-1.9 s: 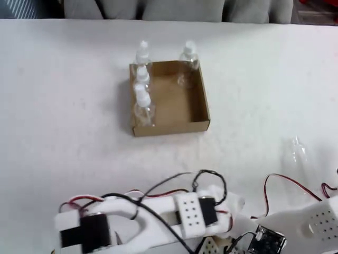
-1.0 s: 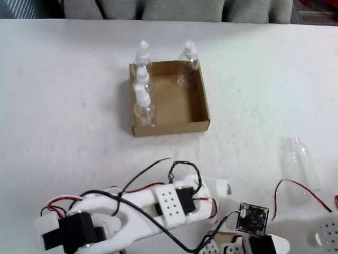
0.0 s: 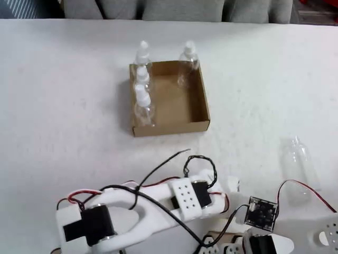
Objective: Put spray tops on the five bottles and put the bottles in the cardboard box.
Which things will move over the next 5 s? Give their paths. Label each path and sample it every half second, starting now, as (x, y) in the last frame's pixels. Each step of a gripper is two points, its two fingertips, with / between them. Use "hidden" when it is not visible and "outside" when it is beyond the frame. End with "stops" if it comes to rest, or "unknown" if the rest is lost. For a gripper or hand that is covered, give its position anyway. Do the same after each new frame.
left gripper: (214, 192)/(212, 207) (212, 188)/(212, 202) (212, 175)/(215, 193) (209, 184)/(211, 200) (207, 182)/(208, 198) (202, 173)/(205, 190) (199, 173)/(201, 192) (197, 172)/(199, 189) (192, 166)/(198, 182) (186, 164)/(194, 178) (178, 164)/(187, 177)

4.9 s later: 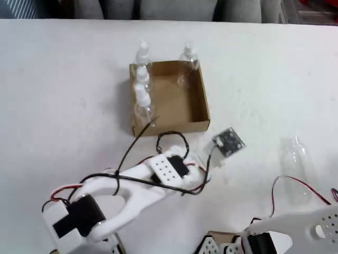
left gripper: (180, 164)/(189, 176) (171, 166)/(180, 178) (163, 165)/(172, 178) (160, 164)/(170, 177) (160, 164)/(169, 178) (160, 164)/(169, 178) (160, 164)/(169, 178) (160, 164)/(169, 178) (160, 164)/(169, 178) (155, 171)/(165, 191) (159, 170)/(169, 194)
right gripper: outside (314, 150)/(333, 157) (301, 153)/(324, 159) (289, 156)/(316, 160) (285, 158)/(314, 162) (285, 159)/(313, 164) (286, 160)/(313, 165) (286, 161)/(312, 166) (291, 162)/(314, 168) (302, 165)/(323, 172) (306, 167)/(326, 175)

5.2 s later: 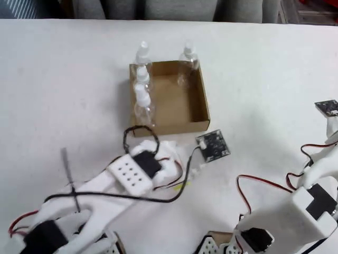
clear plastic bottle: hidden hidden hidden hidden hidden hidden (260, 139) (232, 138) (197, 137) (178, 139) (166, 144)
white spray top: hidden hidden hidden hidden hidden hidden hidden hidden (113, 100) (100, 74) (158, 67)
left gripper: (163, 167)/(174, 189) (173, 165)/(185, 186) (183, 164)/(194, 182) (188, 164)/(199, 178) (188, 170)/(197, 180) (174, 168)/(182, 178) (161, 141)/(171, 150) (135, 115)/(149, 123) (104, 91)/(126, 97) (85, 61)/(116, 63) (149, 56)/(173, 66)
right gripper: (305, 168)/(326, 175) (306, 168)/(326, 175) (306, 168)/(327, 176) (306, 168)/(327, 176) (306, 168)/(327, 176) (299, 162)/(322, 166) (260, 145)/(288, 145) (214, 137)/(243, 131) (182, 138)/(209, 127) (163, 140)/(189, 126) (153, 147)/(175, 130)

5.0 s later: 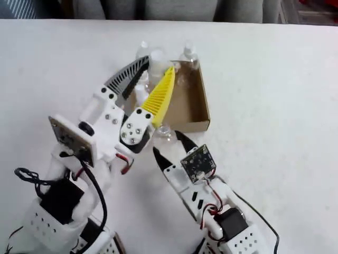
clear plastic bottle: (166, 144) (170, 144) (173, 142) (176, 140) (178, 138) (178, 137) (185, 131) (198, 120) (177, 130) (179, 132) (181, 131)
white spray top: (158, 67) (169, 86) (173, 94) (177, 103) (180, 110) (177, 112) (186, 108) (204, 98) (182, 104) (184, 108) (189, 113)
left gripper: (149, 56)/(173, 66) (164, 76)/(182, 86) (167, 88)/(184, 99) (170, 101)/(186, 113) (170, 111)/(185, 123) (157, 111)/(175, 123) (162, 128)/(174, 137) (178, 157)/(180, 160) (178, 155)/(181, 159) (180, 159)/(182, 164) (181, 167)/(184, 171)
right gripper: (153, 147)/(175, 130) (157, 149)/(176, 130) (160, 148)/(180, 129) (163, 147)/(184, 129) (165, 146)/(187, 128) (165, 143)/(187, 126) (172, 132)/(196, 119) (183, 116)/(210, 107) (165, 128)/(191, 116) (167, 132)/(193, 120) (170, 132)/(197, 122)

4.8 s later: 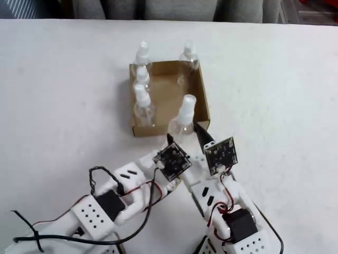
clear plastic bottle: (180, 133) (184, 129) (190, 118) (194, 107) (194, 102) (194, 97) (193, 96) stops
white spray top: (186, 112) (194, 115) (206, 109) (211, 99) (205, 88) (199, 78) (195, 77) (193, 75) stops
left gripper: (181, 166)/(184, 170) (182, 169)/(184, 174) (161, 170)/(164, 174) (141, 169)/(145, 173) (133, 166)/(137, 170) (126, 164)/(130, 167) stops
right gripper: (168, 133)/(194, 122) (173, 130)/(200, 121) (182, 118)/(212, 113) (188, 106)/(218, 102) (186, 99)/(213, 93) (183, 92)/(208, 85) (182, 93)/(206, 86) stops

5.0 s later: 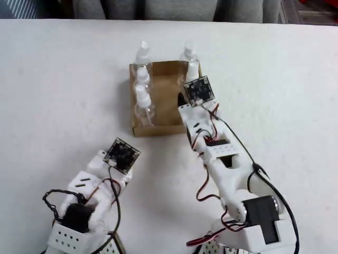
left gripper: (126, 164)/(130, 167) (126, 164)/(130, 167) (126, 164)/(130, 167) (126, 164)/(130, 167) (126, 164)/(130, 167) (126, 164)/(130, 167) (126, 164)/(130, 168) (126, 164)/(130, 168) (109, 160)/(114, 162) (96, 164)/(101, 166) (93, 171)/(99, 173)
right gripper: (180, 92)/(204, 86) (181, 92)/(206, 86) (181, 92)/(206, 86) (181, 96)/(210, 87) (181, 101)/(214, 87) (183, 103)/(228, 89) (202, 110)/(252, 100) (221, 121)/(248, 117) (215, 141)/(228, 140) (198, 167)/(207, 165) (195, 177)/(203, 175)

